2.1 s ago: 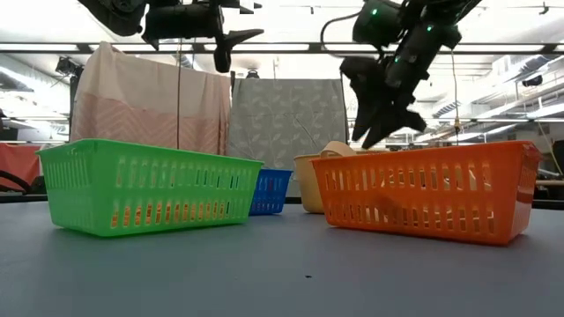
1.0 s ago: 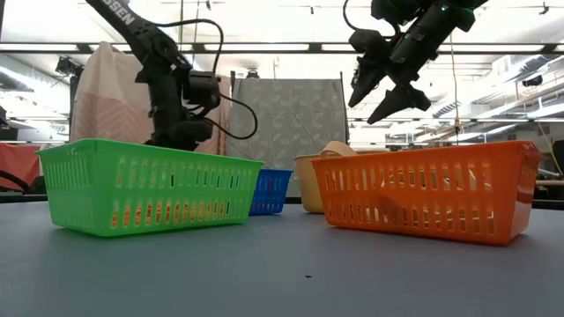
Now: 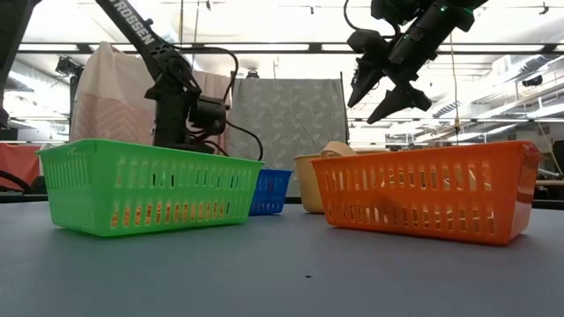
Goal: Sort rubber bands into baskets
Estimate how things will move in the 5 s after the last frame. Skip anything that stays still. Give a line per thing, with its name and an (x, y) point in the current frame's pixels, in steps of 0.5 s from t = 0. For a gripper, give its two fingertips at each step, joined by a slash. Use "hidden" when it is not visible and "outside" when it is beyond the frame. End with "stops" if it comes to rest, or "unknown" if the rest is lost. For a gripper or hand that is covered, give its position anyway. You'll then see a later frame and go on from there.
robot's left gripper: (161, 207)/(163, 207) (226, 122)/(226, 122) (303, 128)/(303, 128) (343, 152)/(347, 144) (268, 159)/(276, 149) (182, 189)/(195, 186) (175, 197)/(187, 199) (176, 209)/(184, 209) (193, 189)/(193, 189) (191, 184)/(192, 184) (194, 197)/(198, 197)
robot's right gripper: (350, 106)/(368, 122) (345, 100)/(363, 118) (336, 37)/(348, 59) (347, 16)/(357, 37) (346, 18)/(357, 39) (346, 25)/(358, 44) (345, 28)/(357, 48) (344, 28)/(356, 47) (343, 26)/(354, 46) (343, 26)/(354, 46) (336, 35)/(347, 56)

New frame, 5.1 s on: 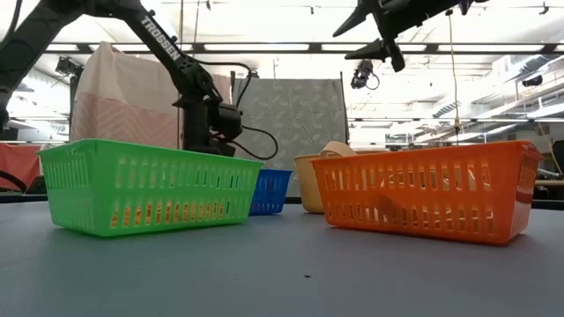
teal-green rubber band: hidden hidden hidden (320, 141) (360, 137) hidden hidden hidden hidden hidden hidden
green rubber band: hidden hidden hidden hidden hidden hidden hidden hidden hidden (217, 156) (293, 128)
robot's left gripper: (193, 199)/(197, 199) (190, 204)/(193, 205) (243, 156)/(243, 155) (344, 107)/(344, 107) (359, 142)/(362, 139) (318, 154)/(328, 141) (213, 158)/(228, 153) (149, 192)/(166, 192) (142, 207)/(151, 208) (201, 164)/(201, 164) (300, 109)/(300, 109)
robot's right gripper: (333, 37)/(345, 58) (329, 40)/(340, 62) (330, 36)/(341, 58) (348, 7)/(356, 30) (351, 3)/(358, 27) (350, 1)/(357, 26) (349, 7)/(357, 31) (351, 12)/(359, 35) stops

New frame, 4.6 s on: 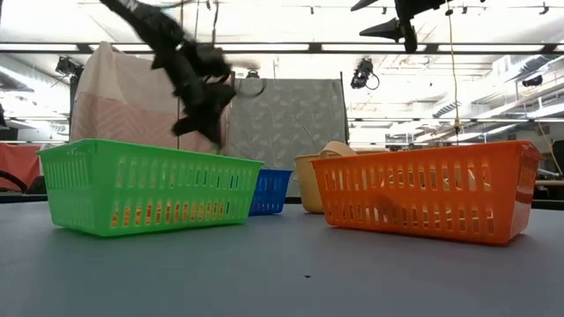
green rubber band: (217, 156) (309, 124) (358, 137) hidden hidden hidden hidden hidden hidden hidden hidden
green rubber band: hidden hidden hidden hidden hidden hidden hidden hidden hidden (283, 91) (371, 129)
robot's left gripper: (221, 147)/(221, 147) (316, 111)/(316, 111) (353, 122)/(357, 117) (310, 118)/(321, 94) (145, 95)/(134, 66) outside outside outside (117, 96)/(117, 96) (288, 76)/(288, 76) (359, 113)/(362, 112)
robot's right gripper: (351, 12)/(359, 35) (352, 14)/(361, 36) (350, 10)/(358, 33) (349, 7)/(355, 31) outside outside outside outside outside outside outside

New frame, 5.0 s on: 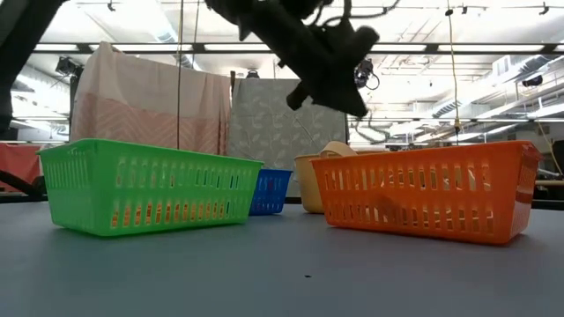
robot's left gripper: (359, 113)/(362, 112) (332, 114)/(346, 102) (157, 82)/(134, 45) outside outside outside outside outside (204, 25)/(204, 25) (347, 96)/(347, 96) (343, 129)/(353, 128)

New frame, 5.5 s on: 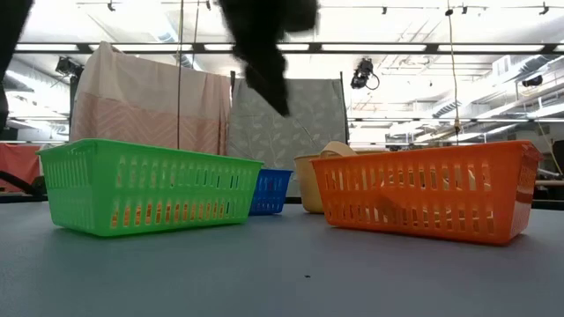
green plastic basket: (148, 187) (148, 187) (148, 187) (148, 187) (148, 187) (152, 187) (188, 188) (204, 188) stops
green rubber band: hidden hidden hidden hidden hidden (5, 217) hidden (211, 72) hidden hidden hidden
robot's left gripper: (285, 113)/(285, 99) (70, 141)/(25, 127) outside outside outside (31, 214)/(18, 218) (45, 204)/(44, 204) (112, 125)/(112, 125) (289, 104)/(289, 104) (341, 144)/(346, 144) (295, 123)/(304, 116)

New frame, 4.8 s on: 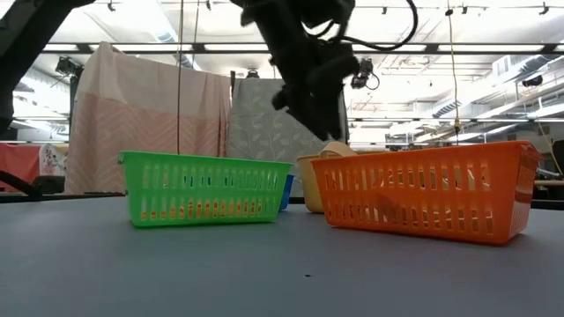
large tan rubber band: hidden hidden hidden hidden (200, 57) (334, 53) (408, 97) (423, 150) (426, 176) stops
robot's left gripper: (324, 137)/(337, 136) (194, 84)/(180, 59) (1, 195)/outside outside (139, 34)/(138, 34) (344, 7)/(344, 7) (399, 76)/(399, 76) (405, 114)/(408, 111) (388, 144)/(410, 124) (270, 70)/(259, 45) outside

